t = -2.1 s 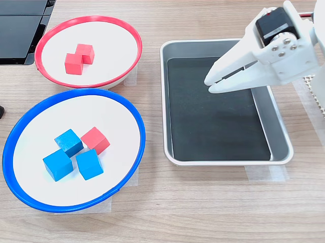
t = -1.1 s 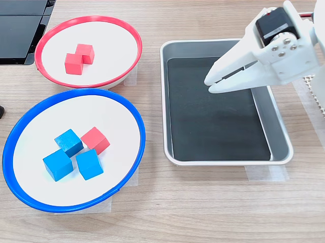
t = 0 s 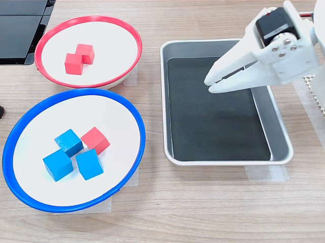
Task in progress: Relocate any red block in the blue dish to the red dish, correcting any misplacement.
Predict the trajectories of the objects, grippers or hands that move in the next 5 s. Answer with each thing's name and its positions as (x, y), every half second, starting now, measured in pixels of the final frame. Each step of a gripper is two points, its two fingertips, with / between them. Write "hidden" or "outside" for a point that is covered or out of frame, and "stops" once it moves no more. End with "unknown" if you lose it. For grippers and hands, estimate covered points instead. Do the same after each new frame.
red block: (95, 141) (95, 141) (95, 141) (95, 141) (95, 141) (95, 141) (95, 141) (95, 141) (95, 141) (94, 139) (92, 135)
blue block: (89, 164) (89, 164) (89, 164) (89, 164) (89, 164) (89, 164) (89, 164) (88, 165) (84, 166) (80, 166) (80, 166)
gripper: (209, 87)/(209, 87) (203, 65)/(203, 65) (119, 54)/(119, 54) (79, 91)/(79, 92) (95, 124)/(95, 133) (103, 132)/(105, 145) (107, 130)/(110, 146) (98, 130)/(100, 149) (91, 135)/(95, 156) (90, 133)/(92, 149) (94, 132)/(95, 133)

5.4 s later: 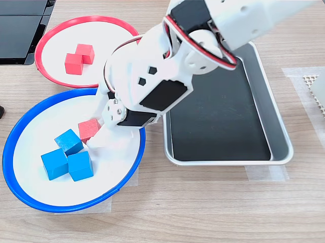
red block: (91, 132) (71, 87) (97, 44) (113, 36) (108, 51) (102, 62) (101, 65) stops
gripper: (94, 129)/(94, 130) (74, 95)/(74, 96) (98, 28)/(97, 28) (121, 34)/(120, 34) (111, 50)/(111, 51) (105, 61)/(104, 61) (101, 62)/(94, 70) (106, 19)/(100, 22) (175, 60)/(174, 60) (200, 74)/(199, 73) (210, 83)/(210, 83)

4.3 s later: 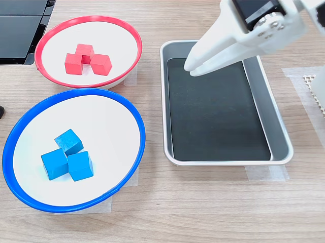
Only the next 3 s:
gripper: (193, 72)/(193, 72) (207, 79)/(207, 79) (211, 84)/(211, 84) (212, 89)/(212, 89) stops

